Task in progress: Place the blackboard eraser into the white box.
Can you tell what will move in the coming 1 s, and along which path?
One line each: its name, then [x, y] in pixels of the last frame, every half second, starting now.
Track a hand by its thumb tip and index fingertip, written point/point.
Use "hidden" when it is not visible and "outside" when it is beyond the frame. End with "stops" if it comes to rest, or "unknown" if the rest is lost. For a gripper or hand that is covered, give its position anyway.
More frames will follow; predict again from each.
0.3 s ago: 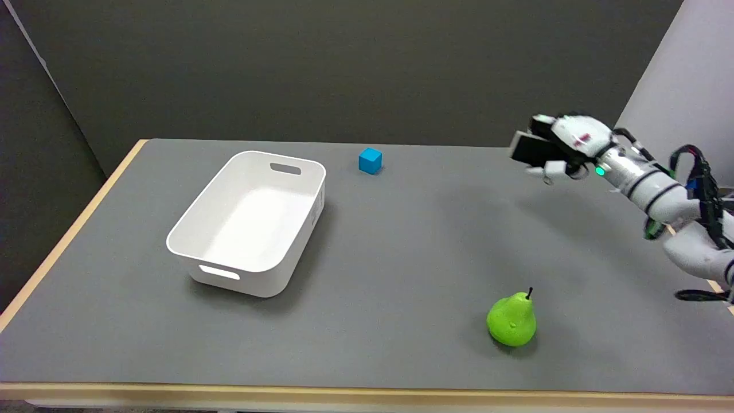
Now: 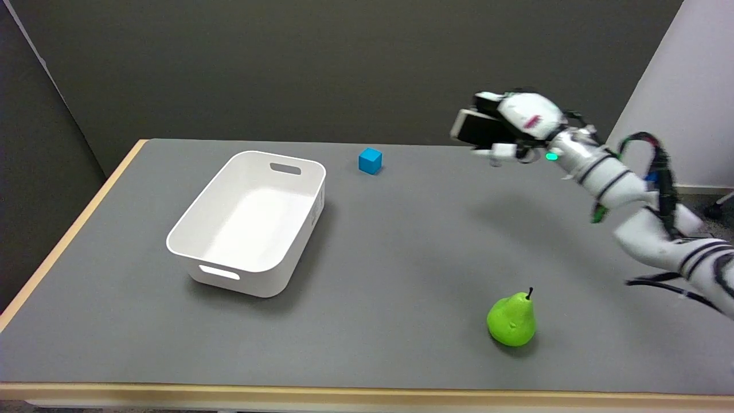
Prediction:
black blackboard eraser: [483, 130] [350, 146] [243, 177]
white robot hand: [473, 151]/[475, 108] [341, 172]/[337, 122] [239, 203]/[226, 154]

